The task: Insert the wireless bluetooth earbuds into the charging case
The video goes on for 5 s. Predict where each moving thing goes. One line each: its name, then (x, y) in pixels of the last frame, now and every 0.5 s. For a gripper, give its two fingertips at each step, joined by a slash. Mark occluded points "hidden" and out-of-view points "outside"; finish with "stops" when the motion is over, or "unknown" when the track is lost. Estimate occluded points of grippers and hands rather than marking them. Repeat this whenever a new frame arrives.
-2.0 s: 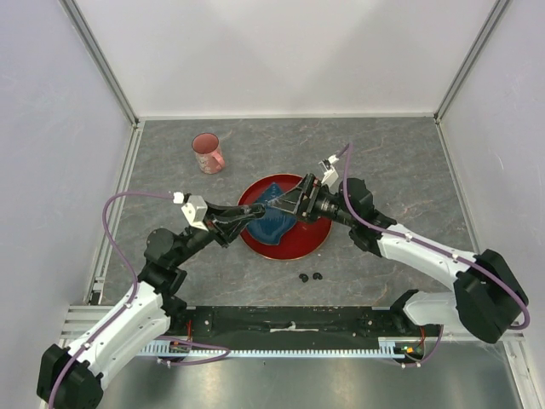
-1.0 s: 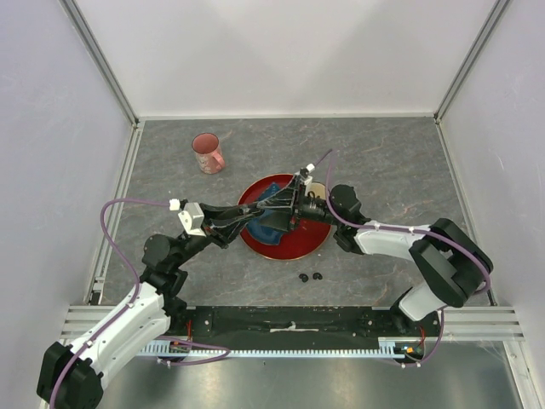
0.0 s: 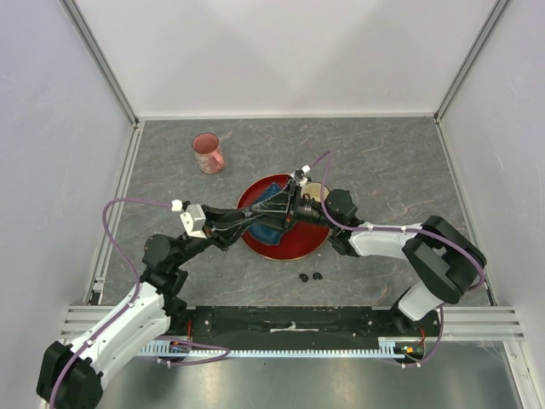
black charging case: (249, 214) (249, 214) (249, 214) (249, 212) (249, 212) (250, 213) (253, 214) (249, 217) (252, 220) (250, 223) (250, 229)
robot's left gripper: (252, 211)/(255, 217) (253, 209)/(259, 219) (253, 208)/(260, 219) (254, 206)/(260, 218) (255, 205)/(261, 216) (258, 208)/(262, 214) (258, 212)/(261, 218) (252, 214)/(255, 221) (256, 217)/(259, 224) (255, 222)/(257, 229) (256, 228)/(258, 236)
robot's right gripper: (252, 209)/(251, 218) (253, 209)/(253, 217) (253, 209)/(252, 217) (253, 207)/(252, 216) (253, 207)/(252, 216) (253, 207)/(252, 215) (255, 205)/(258, 216) (270, 207)/(287, 199) (262, 226)/(278, 214) (258, 224)/(275, 213) (254, 215)/(270, 206)

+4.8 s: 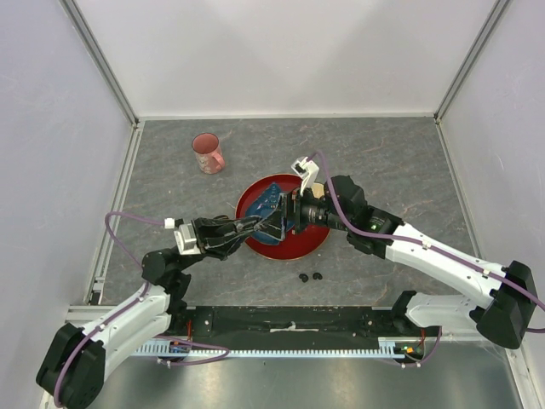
robot's right gripper: (256, 224)/(273, 213) (253, 212)/(269, 204) (260, 209)/(274, 198) (248, 224)/(256, 226) (246, 224)/(248, 228) stops

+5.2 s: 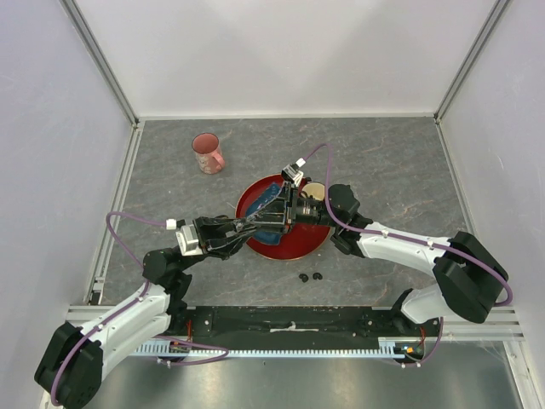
robot's right gripper: (247, 222)/(247, 226) (247, 221)/(247, 226) (247, 221)/(247, 225) (247, 221)/(247, 225) (253, 216)/(261, 217) (257, 225)/(270, 221) (258, 226)/(271, 222) (260, 216)/(273, 213) (263, 208)/(274, 203) (306, 222)/(315, 221) (325, 261)/(329, 261)

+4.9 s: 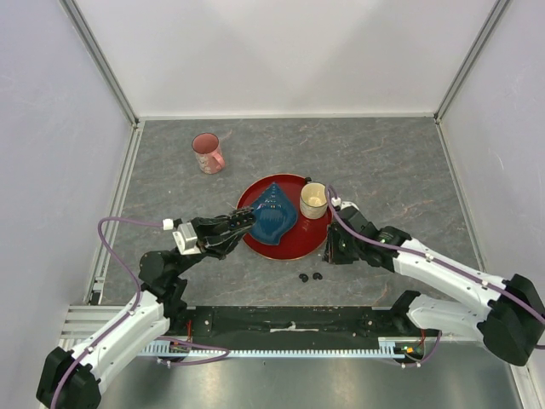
robot's right gripper: (324, 258)/(328, 258) (325, 270)/(328, 270) (316, 269)/(320, 269) (314, 271)/(321, 271) (315, 271)/(321, 271) (317, 272)/(323, 272) (318, 271)/(325, 271) (319, 272)/(325, 272) (318, 274)/(324, 274) stops

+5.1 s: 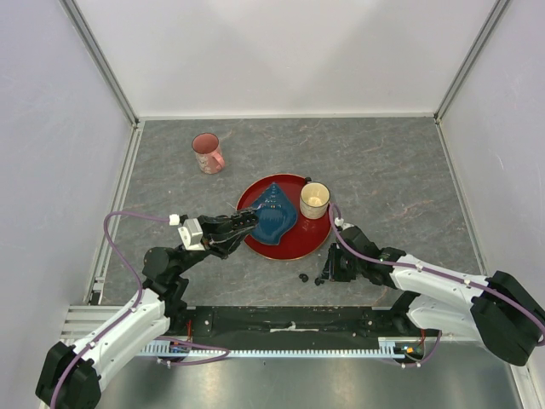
black charging case: (244, 219) (244, 219) (245, 218) (245, 218) (245, 218) (245, 218) (246, 220) (254, 230) (259, 232) stops
black earbud: (319, 281) (318, 279) (317, 279) (316, 279) (315, 279) (314, 278) (305, 246) (286, 228) (276, 234) (271, 235) (266, 235)
robot's left gripper: (251, 218)/(255, 225) (251, 218)/(254, 225) (252, 218)/(255, 225) (252, 218)/(256, 225) (252, 218)/(256, 225) (252, 218)/(255, 224) (253, 220)/(256, 227) (262, 232)/(263, 240) (266, 233)/(267, 241) stops
robot's right gripper: (320, 278)/(323, 278) (324, 273)/(324, 273) (321, 272)/(326, 273) (316, 276)/(321, 276) (315, 276)/(317, 276) (315, 277)/(315, 277) (307, 240)/(307, 240) (285, 224)/(285, 224) (281, 231)/(281, 231) (274, 232)/(274, 232) (266, 233)/(266, 233)

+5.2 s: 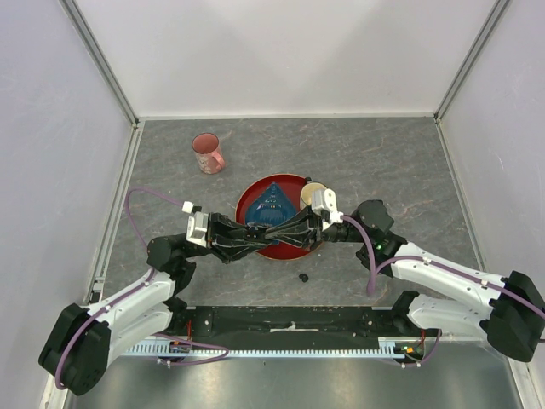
black charging case: (258, 233) (257, 230) (255, 228) (252, 225) stops
black earbud: (265, 234) (263, 233) (260, 230) (258, 227) stops
robot's left gripper: (267, 235)/(267, 244) (266, 233)/(266, 241) (264, 230)/(265, 238) (262, 227)/(263, 235) (255, 224)/(257, 231) stops
robot's right gripper: (266, 233)/(266, 233) (267, 231)/(267, 231) (270, 232)/(270, 224) (286, 221)/(291, 205) (305, 245)/(317, 240) (312, 271)/(321, 270) (307, 273)/(313, 272) (305, 275)/(310, 274) (304, 276)/(308, 276) (303, 277)/(306, 277) (302, 277)/(303, 277)

